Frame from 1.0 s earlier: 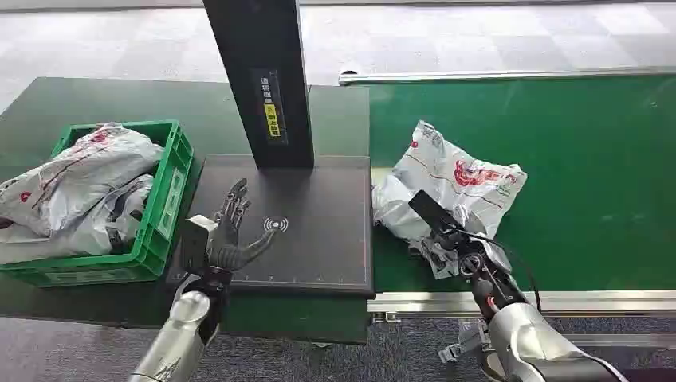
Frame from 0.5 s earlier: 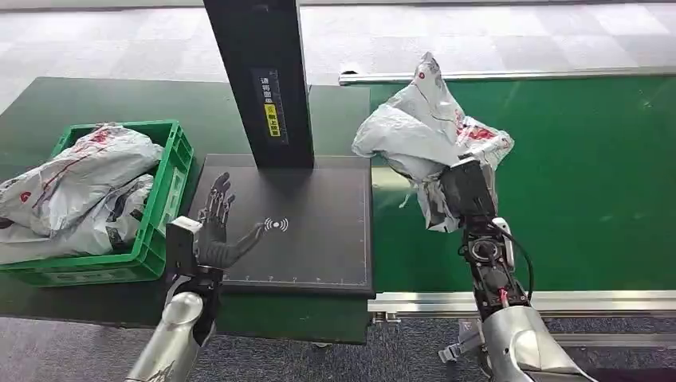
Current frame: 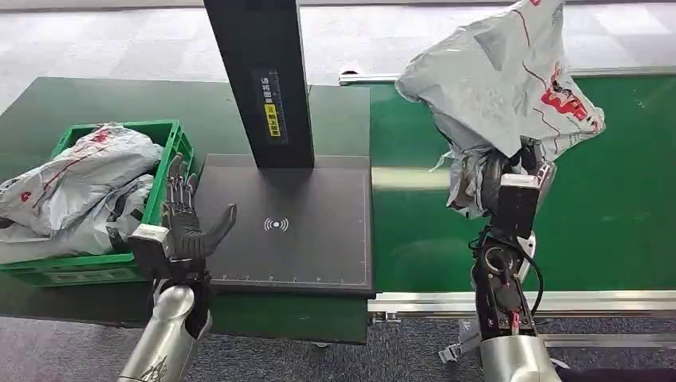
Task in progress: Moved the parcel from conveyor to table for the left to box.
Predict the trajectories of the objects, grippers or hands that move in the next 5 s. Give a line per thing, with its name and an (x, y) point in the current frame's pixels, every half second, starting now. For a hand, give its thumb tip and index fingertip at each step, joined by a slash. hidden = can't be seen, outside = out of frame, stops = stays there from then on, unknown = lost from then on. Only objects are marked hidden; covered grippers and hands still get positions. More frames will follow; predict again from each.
white plastic parcel with red print: (501, 100) (484, 99) (308, 150) (287, 187) (265, 224) (260, 236) (267, 232) (279, 235) (300, 248) (300, 248) (286, 238)
left robot hand: (232, 206)/(179, 156) (221, 197)/(157, 150) (161, 170)/(73, 141) (158, 169)/(70, 144) (155, 169)/(68, 146) (173, 175)/(91, 148) (204, 186)/(133, 151) (240, 199)/(192, 163) (282, 215)/(280, 190) (287, 218)/(293, 200) (267, 213)/(256, 199)
right robot hand: (494, 154)/(523, 142) (481, 154)/(511, 140) (319, 219)/(309, 199) (308, 238)/(300, 220) (297, 256)/(290, 241) (296, 253)/(293, 223) (301, 236)/(304, 178) (311, 219)/(324, 144) (329, 203)/(357, 125) (336, 198)/(370, 125) (337, 202)/(372, 139)

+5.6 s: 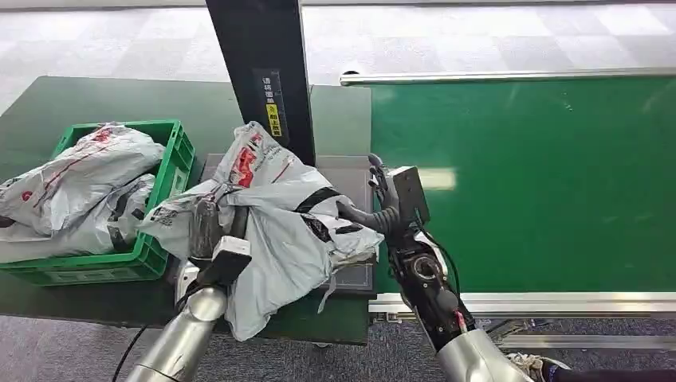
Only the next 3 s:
white plastic parcel with red print: (269, 227) (198, 193) (126, 158) (97, 150) (97, 160) (99, 168) (106, 170)
left robot hand: (243, 207)/(212, 197) (168, 166)/(140, 158) (93, 126)/(67, 119) (67, 117)/(42, 104) (73, 129)/(49, 105) (77, 139)/(54, 106) outside
right robot hand: (338, 206)/(373, 156) (330, 206)/(363, 150) (321, 206)/(354, 145) (314, 208)/(343, 144) (307, 212)/(333, 146) (301, 216)/(324, 148) (299, 218)/(322, 149)

